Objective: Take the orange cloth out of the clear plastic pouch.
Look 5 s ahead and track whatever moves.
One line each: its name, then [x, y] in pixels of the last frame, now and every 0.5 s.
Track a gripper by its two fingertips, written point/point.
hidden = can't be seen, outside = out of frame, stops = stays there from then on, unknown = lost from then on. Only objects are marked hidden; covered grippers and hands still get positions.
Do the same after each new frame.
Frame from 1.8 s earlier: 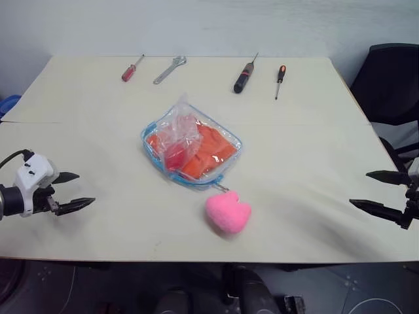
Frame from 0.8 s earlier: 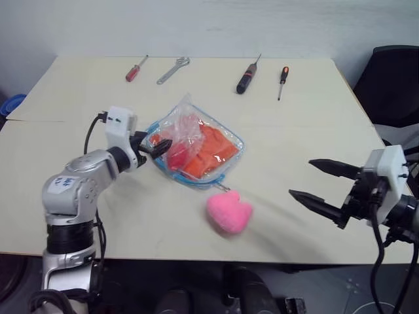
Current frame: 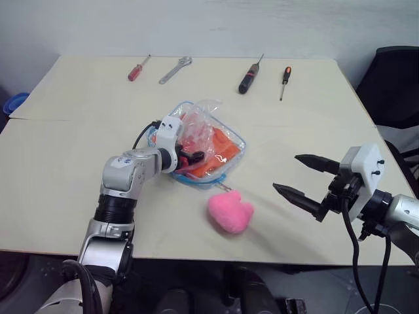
clear plastic bag with red item: [195, 136] [173, 122] [100, 134] [49, 154] [48, 156] [55, 152] [55, 151] [56, 152] stops
clear pouch with blue zipper: [196, 147] [193, 147] [196, 145] [197, 144] [196, 144] [198, 144] [199, 144] [212, 153] [215, 143] stops
orange cloth: [197, 146] [194, 146] [197, 144] [197, 143] [196, 143] [198, 143] [199, 143] [212, 153] [215, 141] stops
pink plush heart keychain: [230, 212] [228, 212] [231, 211] [232, 211] [231, 211] [232, 211] [232, 211] [239, 216] [247, 209] [249, 204] [250, 203]
left gripper: [204, 154]/[183, 146] [176, 141]/[167, 135] [107, 151]/[104, 147] [31, 156]/[47, 142] [83, 150]/[93, 124] [147, 151]/[149, 123] [160, 146]/[160, 136] [173, 162]/[173, 158] [185, 161]/[183, 157] [187, 163]/[177, 149] [215, 185]/[210, 169]
right gripper: [272, 184]/[294, 156] [262, 181]/[281, 153] [249, 182]/[263, 152] [247, 184]/[260, 155] [252, 186]/[268, 158] [260, 187]/[279, 161] [264, 187]/[285, 160] [261, 190]/[280, 162] [259, 191]/[278, 163] [258, 190]/[275, 162] [267, 205]/[283, 175]

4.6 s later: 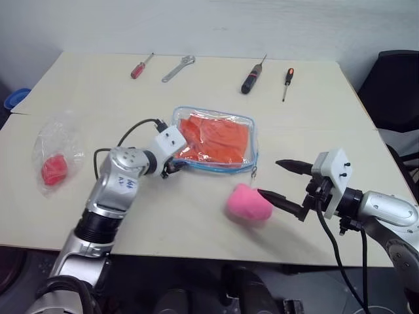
clear pouch with blue zipper: [213, 141] [213, 141] [214, 141] [209, 141] [207, 140] [211, 141] [219, 144] [219, 147] [220, 147] [224, 147] [230, 146]
orange cloth: [213, 140] [214, 140] [215, 140] [210, 141] [208, 139] [212, 141] [218, 145] [220, 147] [221, 147] [224, 147] [229, 147]
pink plush heart keychain: [249, 203] [250, 204] [251, 204] [227, 192] [221, 188] [176, 180] [130, 170] [139, 171] [136, 170] [139, 169] [148, 168]
left gripper: [187, 164]/[175, 148] [223, 191]/[219, 174] [253, 208]/[255, 194] [228, 195]/[226, 185] [222, 190]/[219, 181] [177, 182]/[172, 173] [131, 173]/[125, 163] [156, 184]/[153, 166] [182, 183]/[187, 157] [192, 165]/[195, 153] [213, 157]/[211, 150]
right gripper: [257, 190]/[275, 162] [269, 208]/[285, 178] [280, 221]/[295, 190] [256, 181]/[267, 151] [243, 167]/[243, 157] [249, 168]/[248, 163] [255, 176]/[256, 171] [254, 188]/[258, 168] [245, 207]/[258, 175] [247, 210]/[261, 183] [241, 188]/[245, 177]

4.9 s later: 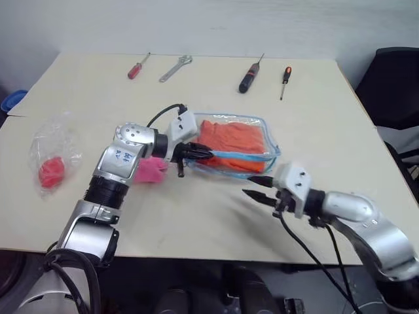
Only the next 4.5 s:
orange cloth: [229, 147] [227, 147] [227, 147] [228, 146] [228, 145] [228, 145] [230, 144] [232, 149] [249, 192] [273, 220]
pink plush heart keychain: [148, 168] [146, 168] [146, 168] [149, 168] [152, 168] [153, 168] [154, 167] [155, 167] [157, 167] [159, 167]
left gripper: [214, 156]/[212, 150] [209, 165]/[208, 151] [205, 169]/[205, 155] [206, 160]/[205, 155] [209, 153]/[206, 149] [210, 157]/[208, 153] [213, 158]/[210, 154] [213, 158]/[211, 154] [206, 154]/[204, 150] [200, 152]/[198, 148]
right gripper: [242, 190]/[247, 178] [236, 181]/[239, 173] [233, 176]/[235, 170] [232, 175]/[236, 165] [227, 171]/[236, 155] [224, 169]/[236, 155] [225, 163]/[233, 152] [226, 166]/[230, 159] [257, 207]/[258, 203] [290, 230]/[289, 227]

